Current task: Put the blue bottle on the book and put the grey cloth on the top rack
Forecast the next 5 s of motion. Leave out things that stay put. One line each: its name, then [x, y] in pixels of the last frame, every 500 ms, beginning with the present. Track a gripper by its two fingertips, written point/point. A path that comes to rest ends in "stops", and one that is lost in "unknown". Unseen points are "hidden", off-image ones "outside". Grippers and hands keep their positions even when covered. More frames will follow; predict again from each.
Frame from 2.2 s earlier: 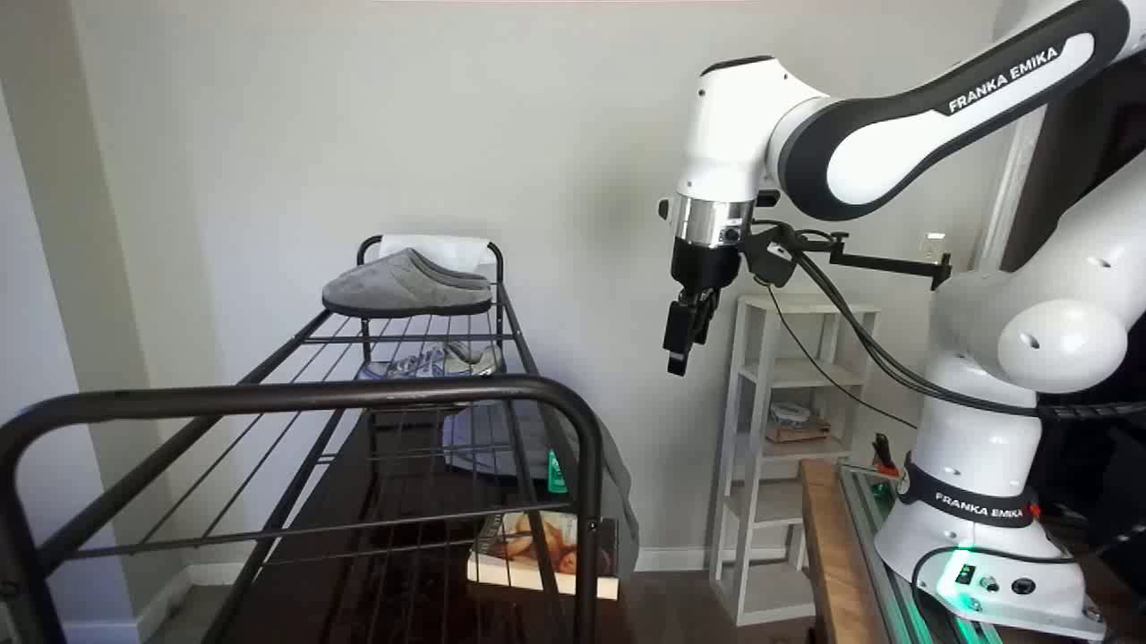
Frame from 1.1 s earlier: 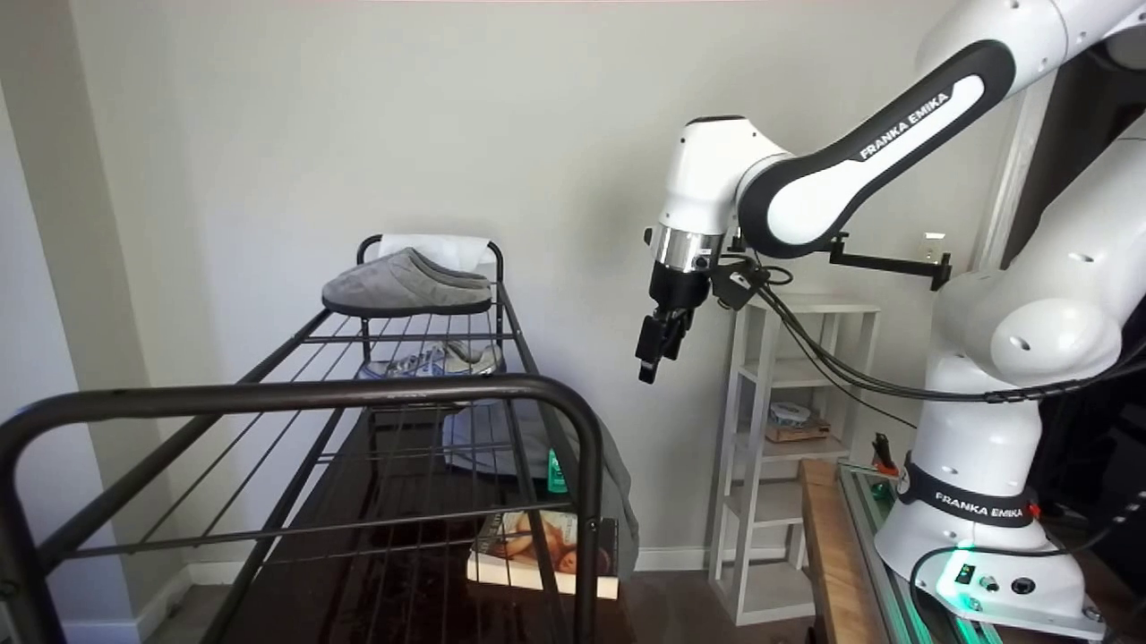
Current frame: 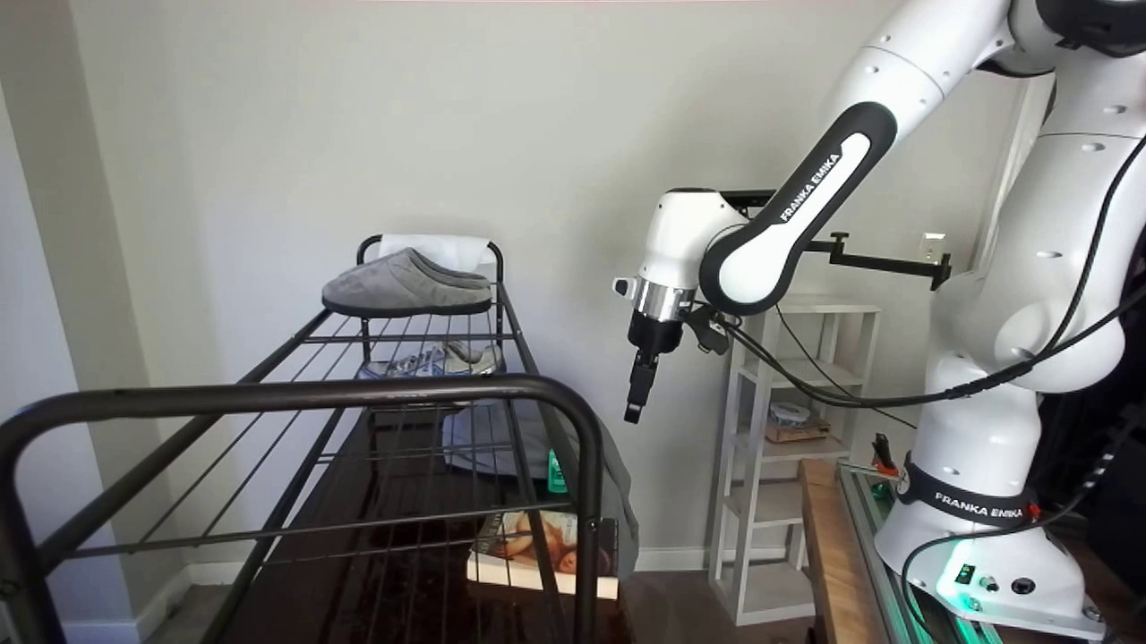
gripper: [635, 395]/[630, 420] [635, 388]/[629, 415] [633, 384]/[623, 408] [603, 402]/[593, 423] [570, 417]/[567, 439] [561, 439]/[559, 466] [559, 451]/[558, 474] [559, 455]/[559, 468] [550, 462]/[549, 472] [545, 446]/[545, 456] [549, 472]/[551, 482]

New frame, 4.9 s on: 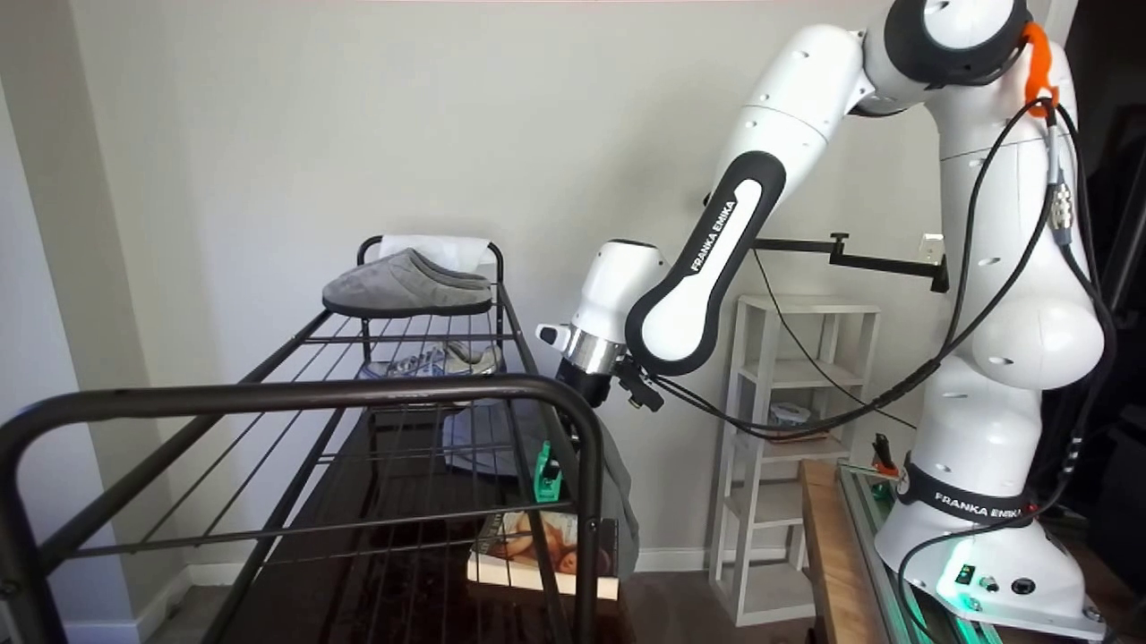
blue-green bottle: [548, 474] [560, 496] [566, 507] stops
gripper: [547, 465]/[548, 475] [559, 484]/[561, 495] [567, 489]/[569, 500] [570, 495]/[573, 506] [567, 479]/[575, 508] [566, 453]/[573, 484] [570, 450]/[574, 479] [560, 480]/[567, 510] [549, 475]/[557, 504] [546, 449]/[553, 475] [560, 411]/[563, 435]

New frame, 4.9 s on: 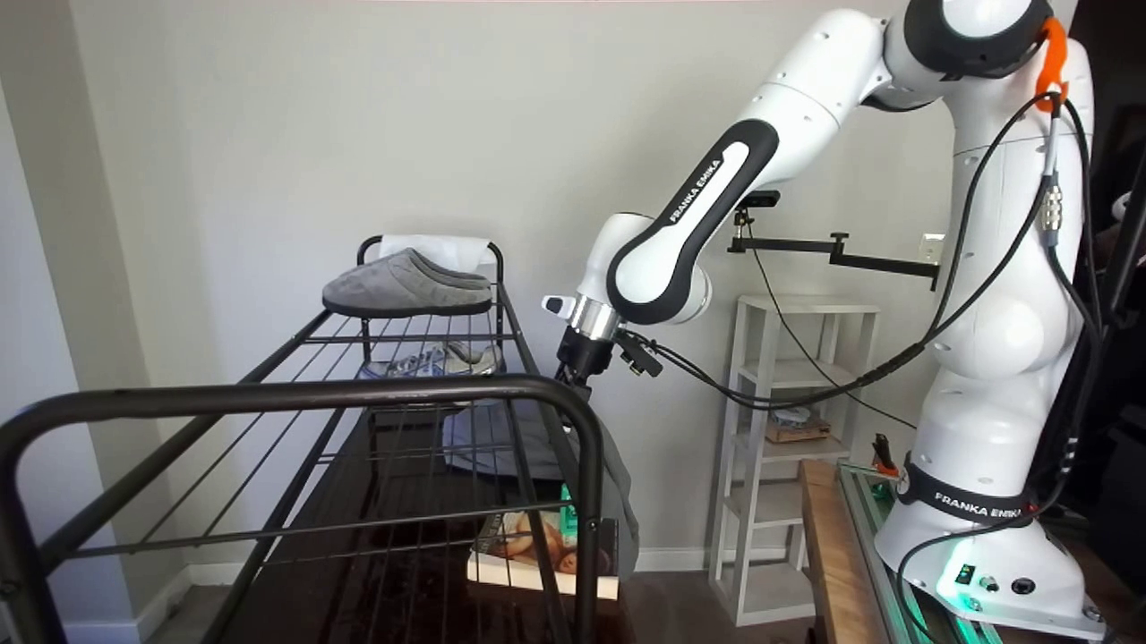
gripper: [550, 420]/[555, 444] [596, 397]/[594, 420] [605, 409]/[599, 433] [590, 435]/[582, 461] [587, 440]/[579, 467] [593, 453]/[591, 469] [582, 449]/[581, 452] [576, 452]/[574, 471] [587, 451]/[589, 481] [593, 471]/[594, 484] [594, 463]/[594, 465]

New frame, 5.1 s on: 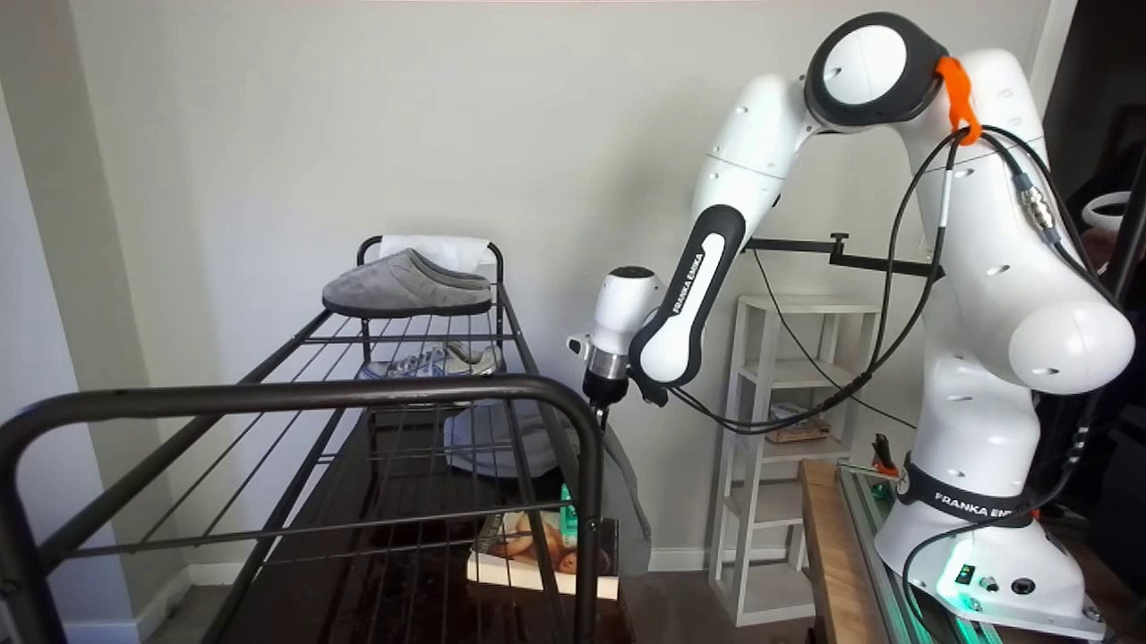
grey cloth: [552, 458] [557, 441] [565, 417] [574, 389] [580, 358] [576, 325] [553, 291] [517, 254] [482, 216] [430, 238] [410, 270]
gripper: [588, 447]/[588, 449] [573, 399]/[573, 401] [578, 348]/[578, 349] [576, 310]/[576, 311] [580, 266]/[580, 267] [577, 220]/[577, 221] [552, 168]/[552, 169] [527, 103]/[527, 103] [461, 56]/[461, 56] [383, 83]/[383, 83] [370, 140]/[370, 139]

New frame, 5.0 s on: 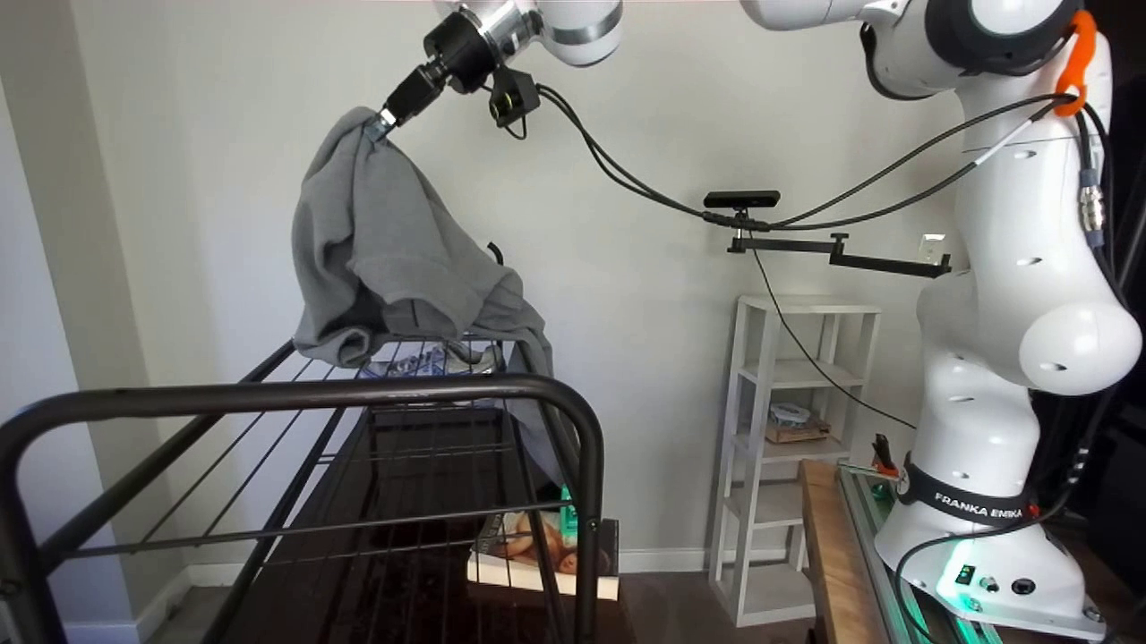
grey cloth: [410, 270] [397, 282] [385, 293] [385, 293] [385, 293] [385, 293] [385, 293] [381, 296] [369, 298] [362, 290] [351, 277]
gripper: [370, 140]/[370, 139] [357, 187]/[357, 186] [357, 170]/[358, 164] [429, 189]/[433, 184] [493, 242]/[493, 246] [501, 276]/[497, 286] [493, 299]/[488, 312] [480, 315]/[478, 322] [465, 296]/[465, 296] [435, 246]/[435, 247] [403, 207]/[404, 208]

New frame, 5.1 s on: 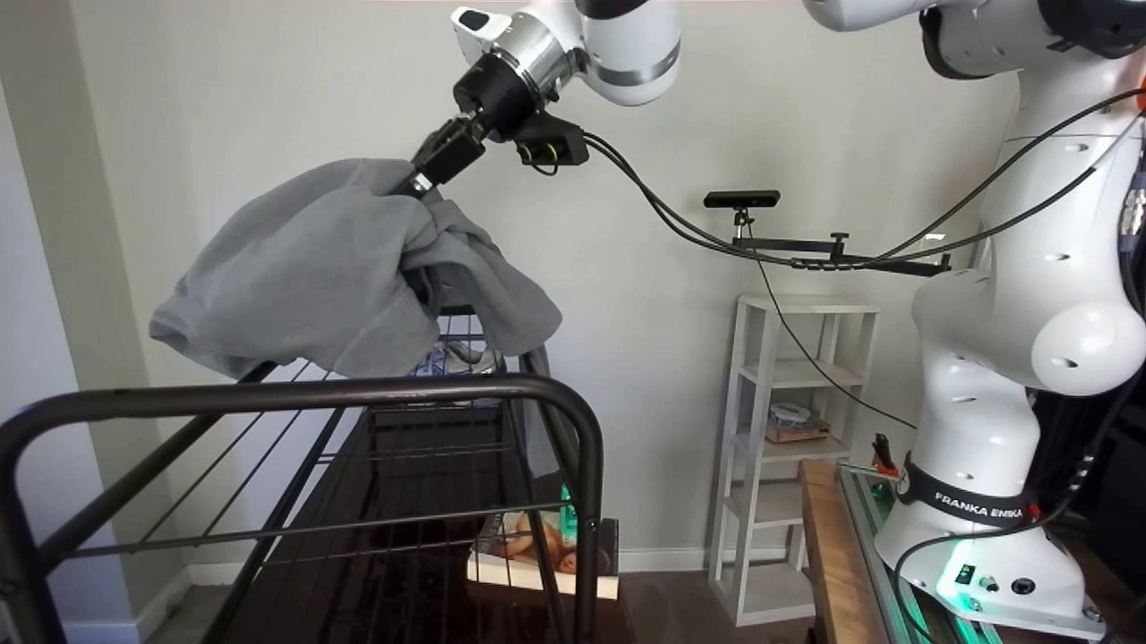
grey cloth: [349, 276] [341, 302] [337, 324] stops
gripper: [399, 204]/[400, 205] [401, 238]/[404, 239] [398, 301]/[413, 305] [402, 258]/[432, 267] [463, 271]/[483, 283] [525, 298]/[535, 310] [573, 318]/[583, 327] [579, 337]/[592, 345] [571, 359]/[590, 363] [551, 370]/[569, 375] [533, 385]/[546, 392]

